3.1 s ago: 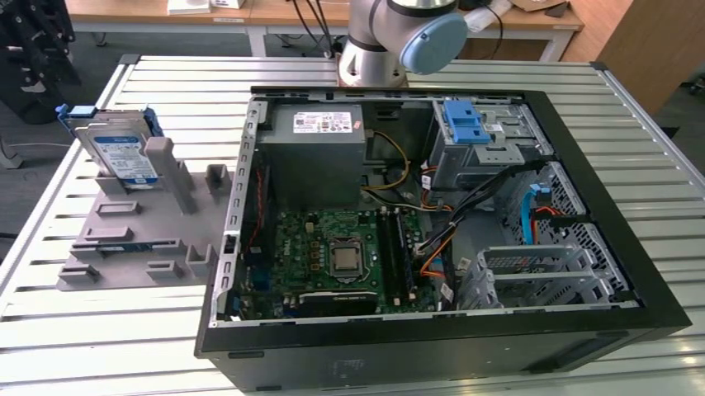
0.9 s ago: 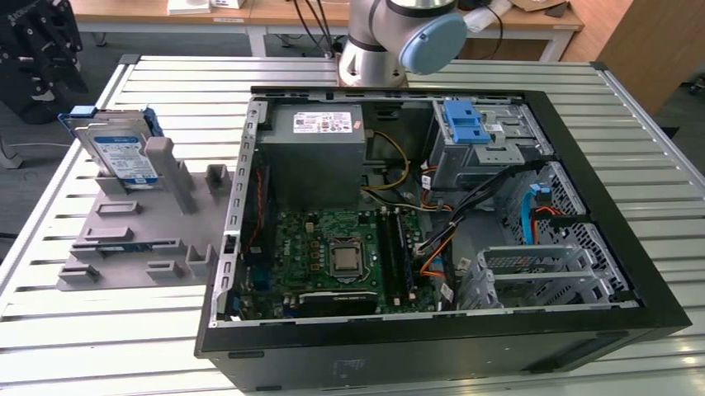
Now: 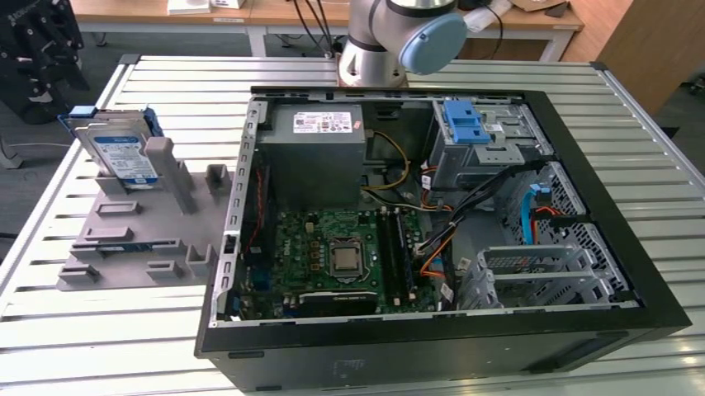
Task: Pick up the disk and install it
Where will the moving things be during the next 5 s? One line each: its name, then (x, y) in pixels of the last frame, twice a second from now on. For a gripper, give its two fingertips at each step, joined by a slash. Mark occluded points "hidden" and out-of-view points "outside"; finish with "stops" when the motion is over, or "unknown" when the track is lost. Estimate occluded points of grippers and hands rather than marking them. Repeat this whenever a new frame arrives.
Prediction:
gripper: (81, 91)/(62, 114) (81, 92)/(62, 115) (82, 94)/(64, 117) (84, 98)/(67, 121) (87, 102)/(70, 124) (89, 105)/(72, 128) (89, 106)/(73, 129) (89, 106)/(73, 129) (91, 110)/(74, 133) (93, 114)/(77, 137) (96, 116)/(80, 138)

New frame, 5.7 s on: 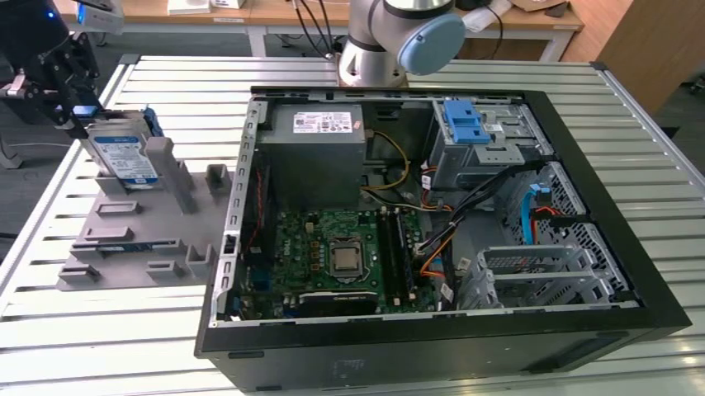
gripper: (96, 116)/(81, 139) (97, 117)/(81, 140) (99, 121)/(84, 144) (99, 126)/(87, 145) (100, 127)/(87, 146) stops

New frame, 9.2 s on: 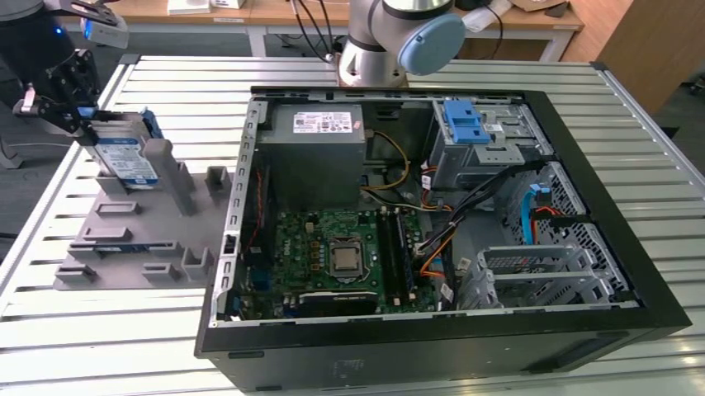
gripper: (98, 132)/(90, 146) (98, 132)/(90, 145) (97, 131)/(89, 144) (96, 130)/(88, 143) (95, 128)/(87, 142) (94, 127)/(86, 140) (93, 125)/(85, 138) (93, 124)/(84, 137) stops

